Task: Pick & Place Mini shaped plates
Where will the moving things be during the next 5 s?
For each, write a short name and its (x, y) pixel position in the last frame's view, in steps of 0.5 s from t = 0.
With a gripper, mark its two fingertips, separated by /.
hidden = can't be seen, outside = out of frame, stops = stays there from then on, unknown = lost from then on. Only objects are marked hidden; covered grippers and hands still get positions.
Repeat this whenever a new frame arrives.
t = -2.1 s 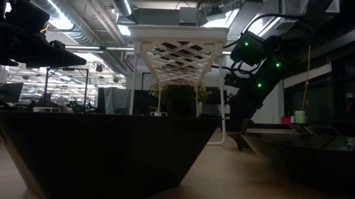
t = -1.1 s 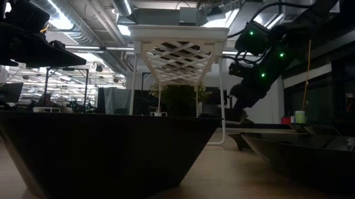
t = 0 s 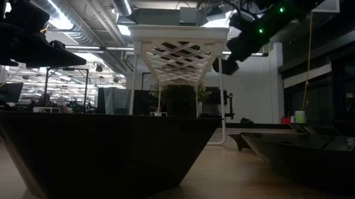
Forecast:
black oblong mini plate: (223, 66) (210, 56) (195, 54) (187, 61) (184, 66) (182, 69) (180, 71) stops
robot's right gripper: (228, 57)/(228, 57) (211, 45)/(211, 45) (197, 38)/(197, 38) (197, 46)/(197, 46) (197, 49)/(197, 48) (193, 53)/(193, 52) (191, 51)/(191, 50) (191, 53)/(191, 50) (193, 45)/(193, 42) (210, 32)/(209, 34) (249, 37)/(245, 43)

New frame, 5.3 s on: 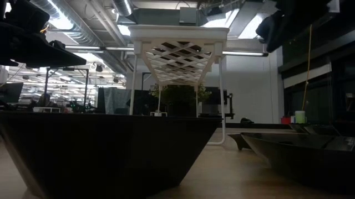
black oval mini plate: (324, 131) (324, 131) (324, 131) (324, 131) (324, 131) (324, 131) (319, 128) (296, 114) (272, 101) (244, 69) (218, 51)
robot's right gripper: (278, 40)/(269, 46) (320, 65)/(313, 71) (335, 104)/(332, 104) (332, 120)/(329, 119) (327, 128)/(325, 124) (330, 135)/(329, 131) (329, 132)/(329, 132) (310, 116)/(309, 116) (272, 94)/(272, 94) (239, 58)/(239, 58) (217, 42)/(217, 42)

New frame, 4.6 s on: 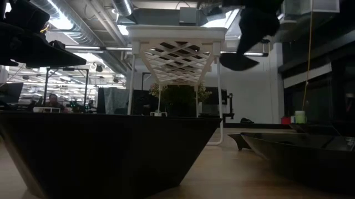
black oval mini plate: (239, 61) (212, 49) (187, 39) (177, 32) (177, 49) (177, 54) stops
robot's right gripper: (234, 52)/(234, 52) (212, 40)/(212, 40) (196, 31)/(195, 31) (193, 32)/(192, 32) (195, 41)/(194, 40) (196, 42)/(191, 40) (193, 38)/(188, 36) (200, 13)/(199, 20) outside/(249, 14) outside outside

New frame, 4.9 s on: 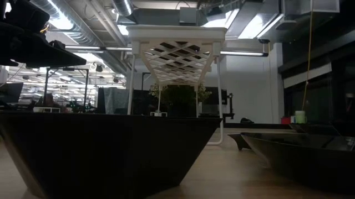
black square mini plate: (347, 130) (347, 130) (347, 130) (347, 130) (347, 130) (347, 130) (348, 130) (348, 130) (345, 118) (341, 106) (337, 94)

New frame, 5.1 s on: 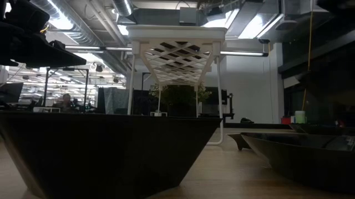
black square mini plate: (325, 85) (267, 51) (217, 48) (199, 54) (181, 61) stops
robot's right gripper: outside (261, 35)/(261, 35) (212, 39)/(212, 38) (192, 40)/(191, 40) (182, 49)/(182, 49) (183, 50)/(182, 48) (180, 47)/(180, 45) outside outside outside (156, 7)/(157, 11)

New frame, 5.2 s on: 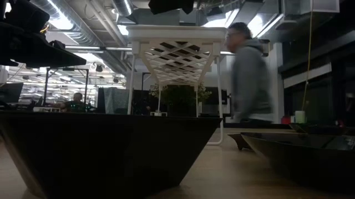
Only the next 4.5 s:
robot's right gripper: (150, 4)/(152, 8) (149, 2)/(151, 7) (150, 3)/(152, 8) outside outside outside (219, 48)/(197, 51) outside/(230, 11) outside outside

